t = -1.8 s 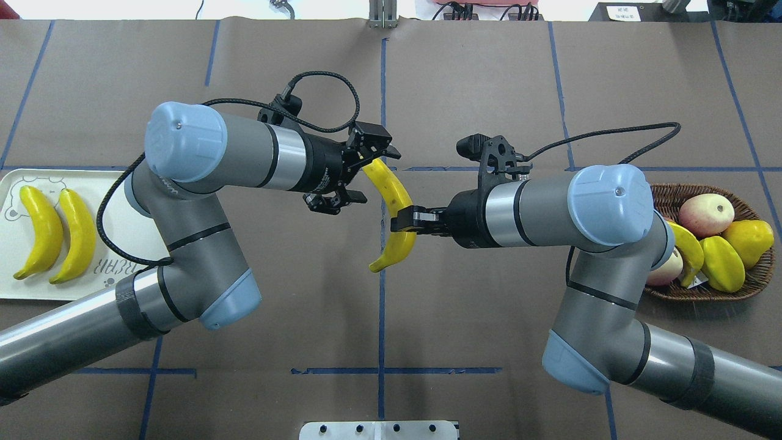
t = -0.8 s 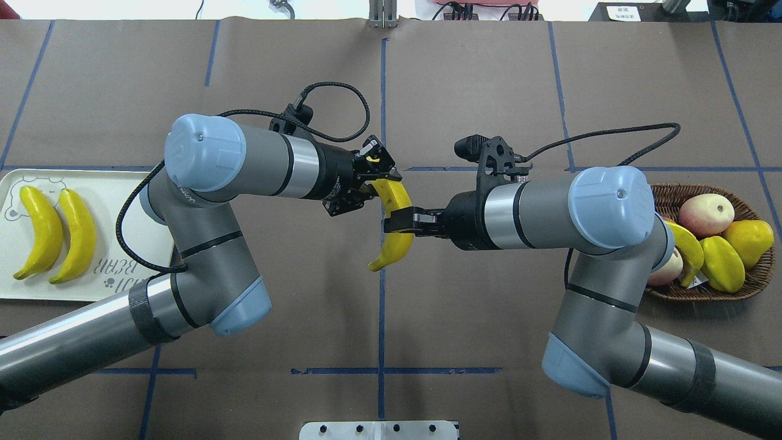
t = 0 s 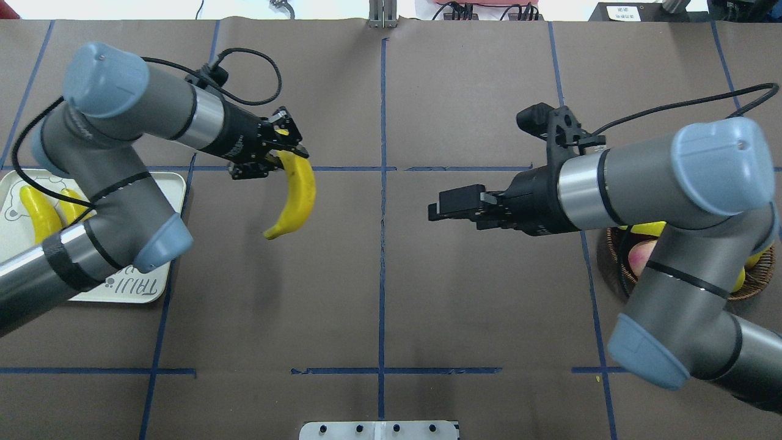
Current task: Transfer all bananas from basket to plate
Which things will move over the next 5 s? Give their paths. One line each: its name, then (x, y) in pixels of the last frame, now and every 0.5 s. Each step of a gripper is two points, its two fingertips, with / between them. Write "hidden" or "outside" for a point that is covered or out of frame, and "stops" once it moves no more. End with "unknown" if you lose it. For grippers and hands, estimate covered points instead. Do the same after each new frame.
yellow banana: (296, 189) (163, 201) (108, 219) (113, 228) stops
robot's left gripper: (296, 168)/(307, 156) (161, 178)/(174, 169) (111, 195)/(125, 188) (78, 199)/(114, 183) (75, 198)/(116, 179) stops
robot's right gripper: (431, 213)/(475, 221) (529, 206)/(571, 213) (572, 208)/(614, 208) (591, 213)/(633, 213) (641, 208)/(680, 195) (667, 205)/(695, 188) (670, 223)/(692, 205) (676, 235)/(694, 218) (678, 241)/(694, 225) stops

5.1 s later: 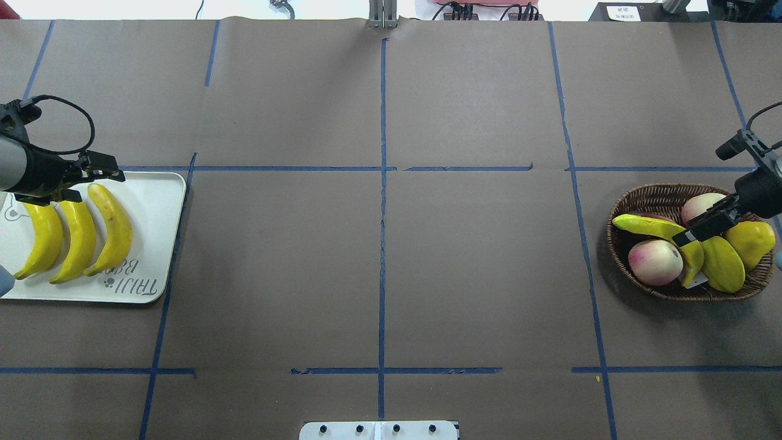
bright yellow banana: (671, 240) (671, 239) (671, 239) (672, 236) (680, 220) (689, 204) (633, 193) (540, 184) (451, 178) (409, 201) (402, 210)
robot's left gripper: (80, 196)/(121, 178) (82, 199)/(122, 180) (82, 198)/(123, 180) (83, 198)/(124, 180) (86, 198)/(126, 180) (89, 200)/(129, 181) (102, 194)/(141, 173) (164, 168)/(199, 143) (243, 185)/(274, 153) (312, 196)/(341, 160) (348, 202)/(377, 165)
robot's right gripper: (674, 242)/(689, 227) (670, 244)/(685, 227) (670, 247)/(684, 231) (669, 248)/(680, 237) (671, 247)/(678, 239) (683, 231)/(689, 225) (667, 188)/(676, 187) (556, 167)/(568, 168) (443, 200)/(459, 200) (402, 222)/(419, 222) (392, 228)/(409, 228)

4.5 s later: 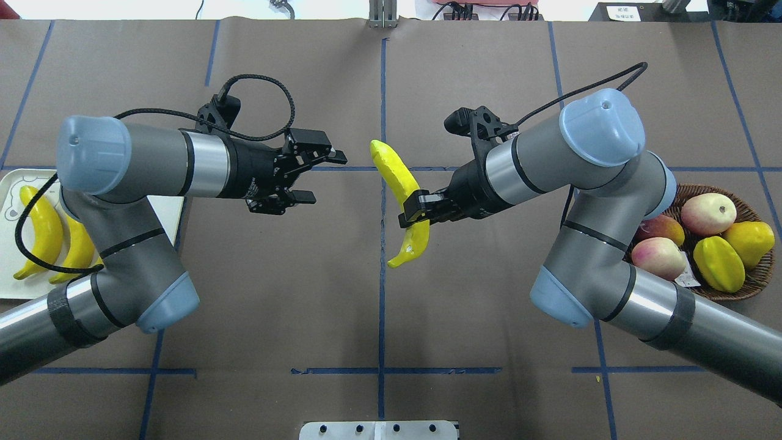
bright yellow banana: (407, 202) (402, 211) (397, 220) (393, 227) (395, 228) (382, 215) (358, 199) (233, 206) (127, 219) (90, 219) (72, 223)
robot's left gripper: (314, 196)/(343, 160) (350, 202)/(378, 165) (365, 206)/(394, 170) (376, 204)/(397, 179) (382, 201)/(395, 185) (379, 198)/(392, 182) (349, 178)/(361, 163) (225, 180)/(238, 169) (131, 198)/(144, 188) (88, 189)/(102, 179) (53, 201)/(74, 188)
robot's right gripper: (402, 222)/(419, 222) (392, 229)/(409, 228) (383, 237)/(401, 237) (382, 238)/(400, 238) (379, 238)/(407, 237) (374, 233)/(417, 233) (385, 232)/(428, 232) (449, 200)/(491, 204) (478, 179)/(520, 186) (488, 174)/(530, 181) (518, 164)/(561, 167)

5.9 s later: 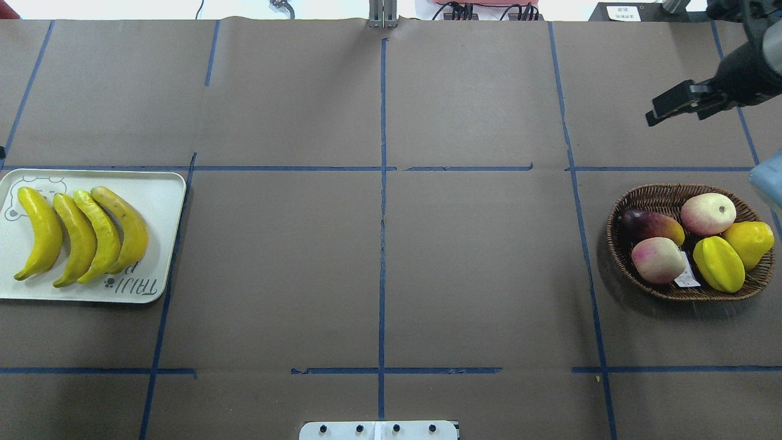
robot's left gripper: outside/(4, 155) outside outside outside outside outside outside outside outside outside outside
robot's right gripper: (647, 122)/(694, 116) (748, 118)/outside outside outside outside outside outside outside stops

